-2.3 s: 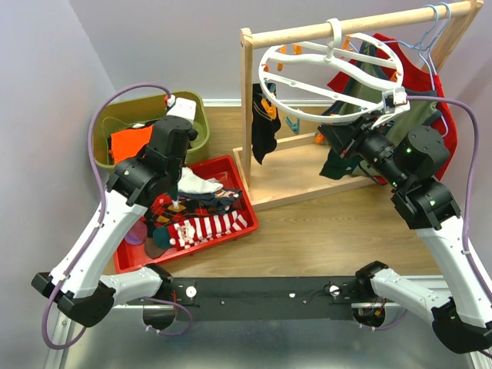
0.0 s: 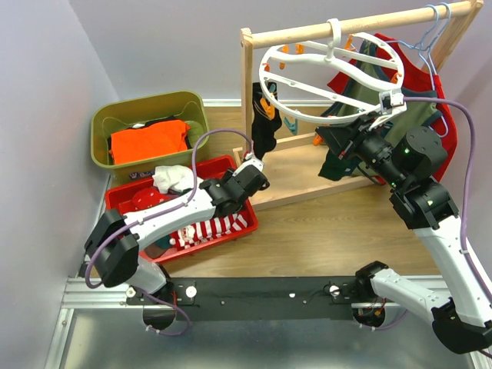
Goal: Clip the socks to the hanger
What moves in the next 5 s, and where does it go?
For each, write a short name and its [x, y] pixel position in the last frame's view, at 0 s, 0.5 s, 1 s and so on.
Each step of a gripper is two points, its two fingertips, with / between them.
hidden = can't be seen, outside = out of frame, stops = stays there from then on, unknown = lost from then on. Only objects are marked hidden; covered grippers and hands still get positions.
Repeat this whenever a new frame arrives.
white round clip hanger: [331, 78] [331, 78] [331, 78] [331, 78] [332, 78] [334, 78] [328, 78] [329, 78] [329, 78] [321, 74] [323, 71]
dark green dotted sock with yellow cuff: hidden hidden hidden [248, 167] [277, 172] [290, 170] [296, 169] [298, 171] [300, 171] [298, 167] [289, 160]
dark green sock with yellow cuff: [340, 157] [340, 157] [340, 157] [340, 157] [338, 158] [336, 159] [333, 161] [332, 161] [331, 161] [324, 160] [319, 163]
black sock with white stripes: [265, 123] [265, 123] [265, 123] [265, 123] [266, 123] [269, 123] hidden hidden hidden [252, 117] [264, 110]
orange clip: [318, 139] [318, 139] [318, 139] [318, 139] [317, 139] [316, 141] [313, 143] [313, 142] [313, 139] [315, 137] [302, 136]
teal clip: [291, 125] [291, 125] [291, 125] [291, 125] [291, 125] hidden hidden hidden hidden hidden [271, 119]
robot's left gripper: [222, 192]/[232, 198] [220, 196]/[224, 198] [221, 181]/[221, 181] [246, 157]/[246, 157] [287, 157]/[287, 157] [303, 158]/[303, 158] [303, 156]/[303, 156] [304, 153]/[304, 153] [306, 154]/[306, 154] [307, 153]/[307, 153] [285, 143]/[297, 160]
robot's right gripper: [319, 127]/[322, 126] [319, 127]/[322, 126] [319, 127]/[322, 126] [319, 127]/[322, 126] [316, 127]/[319, 126] [314, 128]/[317, 126] [309, 134]/[312, 131] [309, 134]/[312, 131] [309, 135]/[312, 132] [306, 146]/[322, 129] [317, 149]/[336, 132]

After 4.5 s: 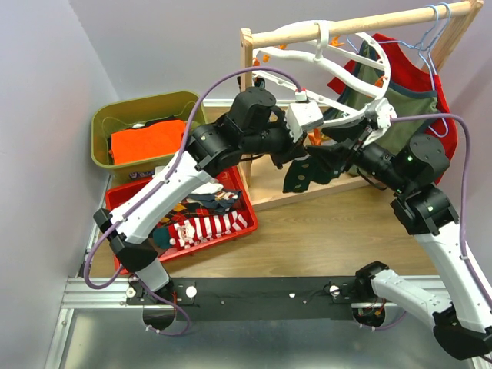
white round clip hanger: [321, 74] [323, 71] [324, 68] [317, 61] [313, 58] [316, 60] [317, 61] [317, 62] [317, 66] stops
dark green dotted sock with yellow cuff: [298, 167] [289, 160] [290, 162] [298, 161] [311, 159] [314, 156] [313, 155] [313, 159] [314, 161] [322, 157] [328, 158]
dark green sock with yellow cuff: [324, 160] [319, 163] [320, 162] [327, 154] [334, 147] [337, 147] [335, 148] [333, 150] [336, 152] hidden hidden
black sock with white stripes: [252, 117] [264, 110] [264, 107] [255, 106] [251, 112] [251, 114] [250, 115] [250, 117] [250, 120] [255, 127] [259, 130]
orange clip: [315, 137] [302, 136] [302, 136] [312, 133] [325, 131] [327, 133] hidden hidden hidden hidden hidden
teal clip: hidden [271, 119] [271, 120] [278, 123] [289, 128] [289, 129] [289, 129] [292, 130] [297, 131] [304, 132] [308, 131]
robot's left gripper: [307, 153]/[307, 153] [285, 143]/[296, 160] [232, 135]/[251, 147] [241, 131]/[258, 142] [258, 132]/[274, 145] [278, 127]/[293, 141] [290, 123]/[299, 131] [296, 127]/[298, 129] [301, 129]/[303, 132] [309, 132]/[311, 134] [313, 130]/[315, 133]
robot's right gripper: [306, 146]/[322, 129] [317, 149]/[336, 132] [317, 138]/[336, 128] [331, 120]/[351, 122] [345, 107]/[368, 111] [349, 109]/[372, 111] [348, 117]/[370, 115] [314, 133]/[332, 121] [299, 136]/[311, 127] [306, 132]/[317, 128] [311, 126]/[316, 125]

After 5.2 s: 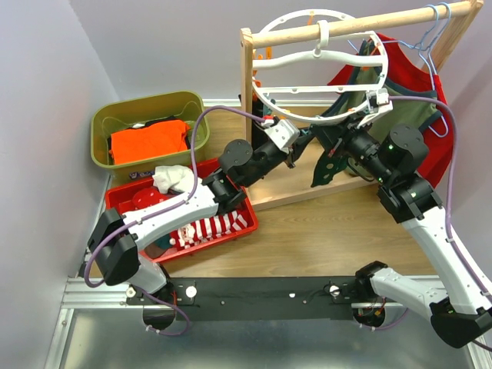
dark green dotted sock with yellow cuff: [329, 161] [326, 151] [334, 157] [328, 155] [328, 155] stops
black sock with white stripes: [259, 131] [263, 134] [263, 134] [263, 134] [263, 136] [264, 138] [265, 139] [266, 140] stops
teal clip: [309, 131] [307, 132] [307, 132] [307, 132] [310, 134] [311, 136] [313, 138] [313, 140] stops
robot's left gripper: [312, 130]/[315, 133] [307, 133]/[313, 140] [307, 132]/[312, 137] [308, 133]/[312, 138] [309, 135]/[311, 137] [313, 140]/[315, 142] [315, 143]/[318, 145] [317, 144]/[319, 146] [293, 155]/[308, 169] [236, 186]/[253, 196] [209, 222]/[226, 227]
robot's right gripper: [313, 125]/[313, 125] [315, 124]/[315, 124] [315, 124]/[315, 124] [315, 124]/[315, 124] [316, 125]/[316, 125] [318, 130]/[335, 125] [308, 136]/[324, 130] [311, 134]/[316, 132] [312, 132]/[318, 130] stops

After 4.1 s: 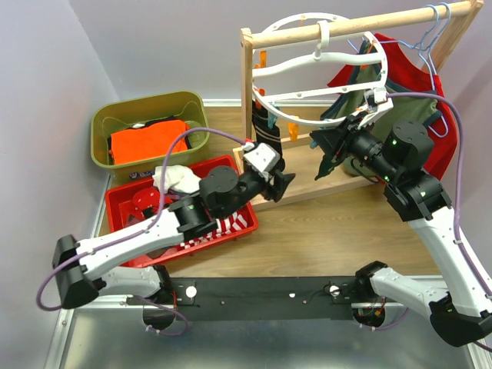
red and white striped Santa sock: [208, 229] [206, 227] [205, 224] [203, 222] [202, 219] [200, 217] [199, 214] [197, 212] [196, 210] [194, 207] [193, 205]
robot's left gripper: [279, 159]/[295, 174] [227, 199]/[244, 207] [207, 227]/[222, 232] [209, 226]/[216, 227] [199, 202]/[199, 202] [186, 191]/[190, 191] [202, 198]/[216, 201] [220, 216]/[229, 219] [219, 210]/[231, 215] [225, 220]/[230, 223] [222, 212]/[222, 212]

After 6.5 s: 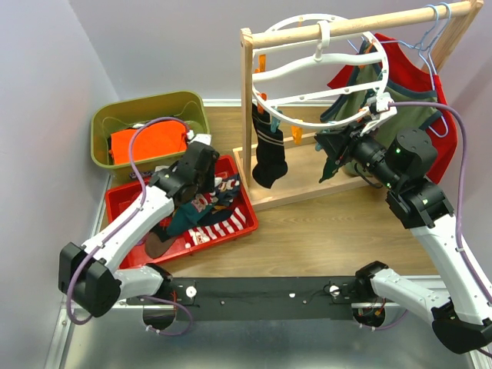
teal Christmas sock: [191, 212] [192, 216] [192, 217] [190, 215] [195, 202] [231, 181] [275, 175] [296, 176] [299, 171] [303, 165] [307, 158]
black sock with white stripes: [269, 146] [269, 146] [269, 146] [269, 146] [269, 146] [269, 146] [270, 146] [270, 146] [268, 144] [264, 140] [259, 135]
teal clip: [319, 144] [319, 144] [319, 144] [319, 144] [319, 144] [318, 143] [316, 143] [315, 142] [314, 141] [314, 137] [314, 134]
robot's left gripper: [197, 182]/[211, 183] [211, 194]/[221, 196] [205, 194]/[213, 195] [206, 192]/[206, 192] [205, 165]/[205, 165] [237, 152]/[237, 152] [285, 159]/[285, 159] [304, 156]/[304, 156] [305, 152]/[305, 152] [310, 147]/[310, 147] [294, 144]/[309, 151]

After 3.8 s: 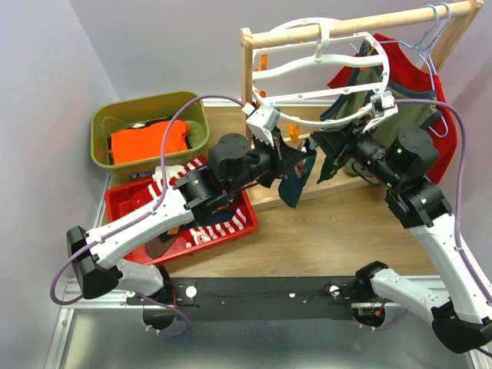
white round clip hanger: [320, 72] [319, 68] [318, 64] stops
dark green dotted sock with yellow cuff: [333, 158] [332, 156] [331, 153] [330, 152] [329, 152] [329, 153] [329, 153] [328, 154] [326, 155] [321, 156] [322, 157]
teal Christmas sock: [298, 174] [302, 167] [306, 160] [307, 156] [305, 157] [302, 158] [300, 159] [298, 160] stops
black sock with white stripes: [270, 146] [265, 141] [261, 137] [259, 133] [260, 132] [261, 131] [262, 129] [261, 129] [258, 130] stops
orange clip: hidden hidden hidden [347, 122] [344, 124] [341, 127] stops
teal clip: [314, 142] [314, 139] [314, 135] [312, 133] [309, 133] [305, 133] stops
robot's left gripper: [305, 153]/[305, 153] [309, 149]/[309, 149] [302, 147]/[310, 151] [270, 135]/[291, 142] [277, 132]/[299, 139] [269, 131]/[287, 136] [248, 123]/[270, 127] [236, 135]/[259, 140] [202, 157]/[225, 162] [148, 172]/[170, 173] [125, 181]/[146, 182]
robot's right gripper: [313, 132]/[318, 131] [313, 133]/[317, 131] [310, 136]/[323, 131] [339, 120]/[364, 117] [347, 97]/[378, 101] [343, 90]/[367, 92] [322, 118]/[335, 112] [379, 90]/[407, 92] [361, 79]/[389, 83] [368, 113]/[397, 115] [376, 149]/[406, 148]

